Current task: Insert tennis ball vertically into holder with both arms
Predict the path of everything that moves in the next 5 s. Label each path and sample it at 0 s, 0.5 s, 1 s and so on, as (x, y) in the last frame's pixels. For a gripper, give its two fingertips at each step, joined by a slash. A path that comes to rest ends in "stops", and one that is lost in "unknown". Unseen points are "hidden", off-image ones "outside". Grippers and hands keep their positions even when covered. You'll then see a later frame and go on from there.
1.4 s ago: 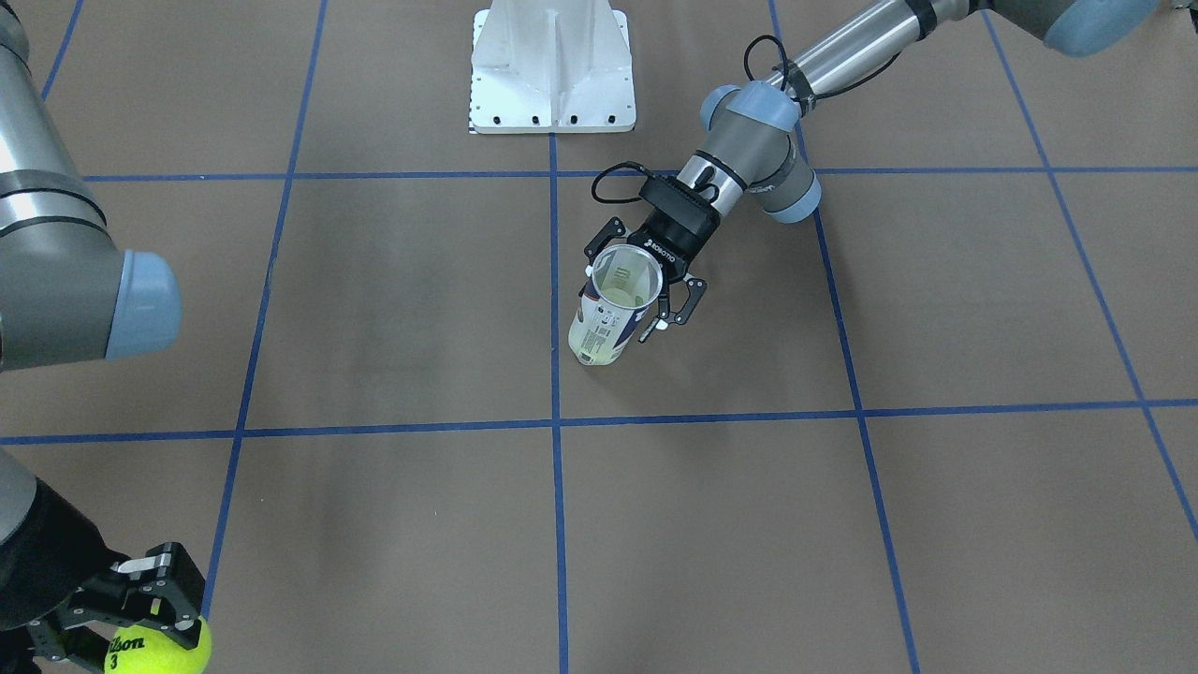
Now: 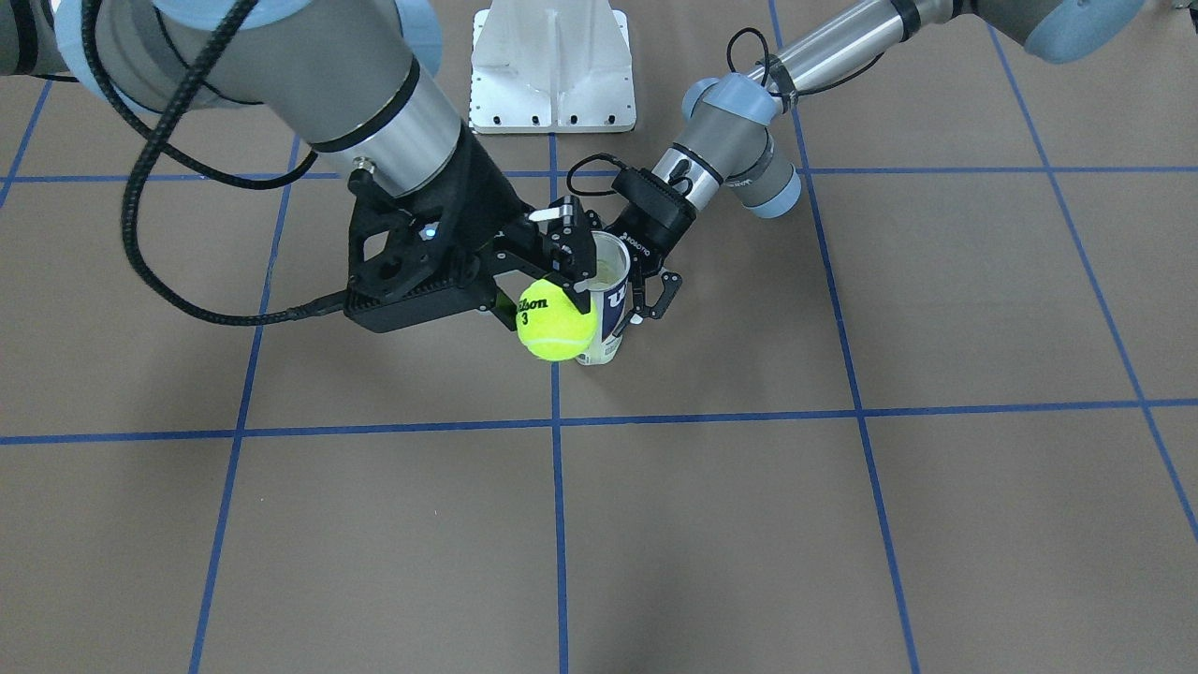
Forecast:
yellow tennis ball: (556, 320) (573, 295) (590, 269) (604, 249) (601, 267) (599, 291) (599, 301) stops
robot's left gripper: (612, 333)/(559, 290) (614, 333)/(561, 291) (615, 334)/(562, 292) (616, 334)/(563, 292) (617, 334)/(564, 292) (619, 334)/(566, 292) (623, 331)/(569, 289) (654, 310)/(600, 268) (654, 276)/(605, 233) (712, 222)/(662, 178) (858, 290)/(789, 251)
robot's right gripper: (583, 309)/(520, 325) (625, 272)/(567, 287) (627, 257)/(572, 270) (632, 236)/(578, 249) (636, 231)/(561, 248) (643, 216)/(561, 238) (638, 219)/(556, 240) (635, 221)/(554, 241) (626, 223)/(544, 244) (519, 257)/(434, 275) (305, 324)/(222, 338)

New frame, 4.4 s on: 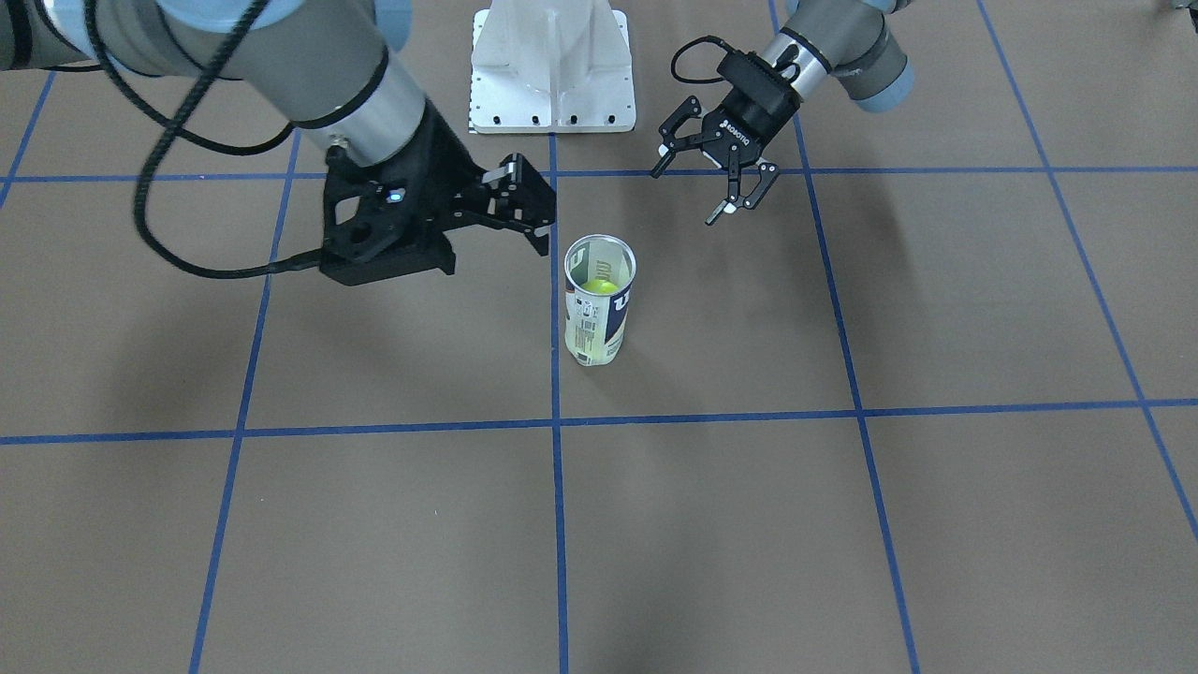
robot's left gripper: (706, 225)/(656, 181) (837, 281)/(771, 241) (924, 363)/(849, 337) (1032, 409)/(947, 389) outside/(1155, 381) outside outside outside outside outside outside
robot's right gripper: (543, 251)/(458, 269) (329, 317)/(245, 332) (134, 350)/(47, 372) (13, 348)/outside outside outside outside outside outside outside outside

